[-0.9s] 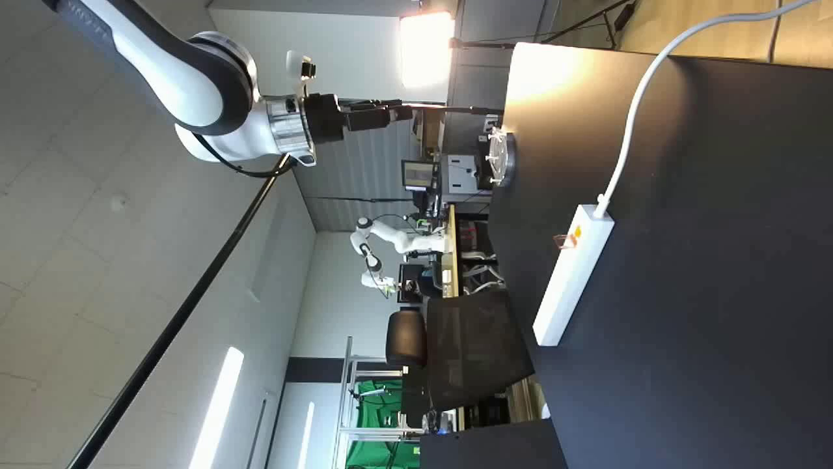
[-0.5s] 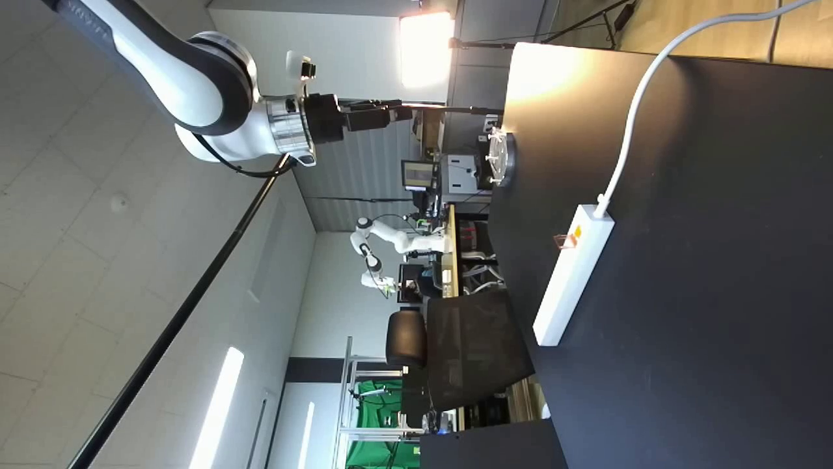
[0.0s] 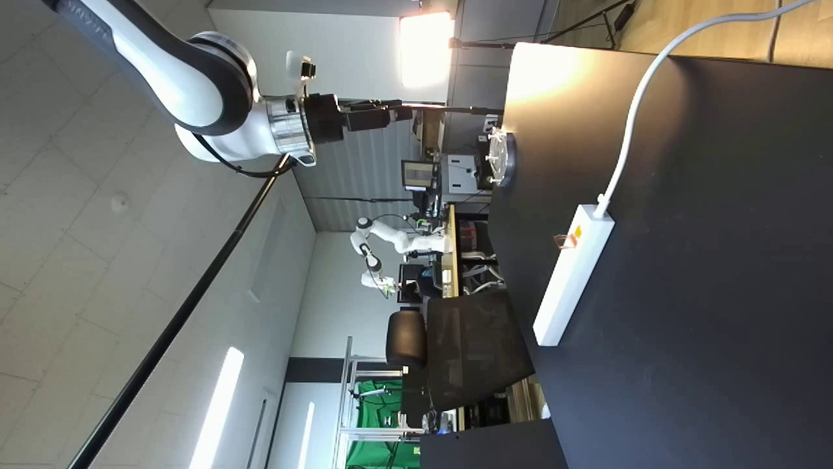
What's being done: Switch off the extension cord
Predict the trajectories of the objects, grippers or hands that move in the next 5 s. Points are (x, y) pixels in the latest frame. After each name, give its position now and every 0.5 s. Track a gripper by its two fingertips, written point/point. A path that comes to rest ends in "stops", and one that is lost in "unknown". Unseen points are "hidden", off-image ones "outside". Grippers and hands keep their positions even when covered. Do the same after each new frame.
black robot gripper: (411, 113)/(413, 113) (415, 121)/(418, 123) (459, 175)/(464, 184) (510, 218)/(512, 223) (534, 228)/(536, 232) (548, 227)/(549, 231) (561, 225)/(562, 229) (573, 223)/(574, 227) (578, 227)/(578, 231) stops

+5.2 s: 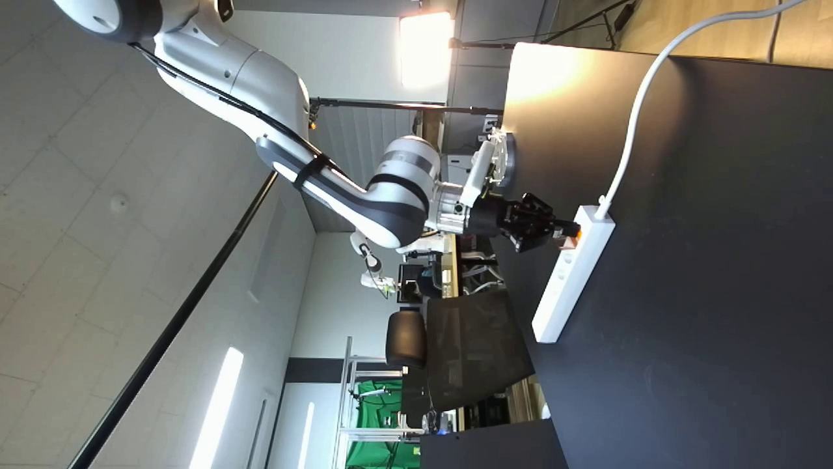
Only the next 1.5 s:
black robot gripper: (579, 228)/(578, 233) (574, 233)/(573, 238) (536, 237)/(535, 242) (528, 221)/(531, 239)

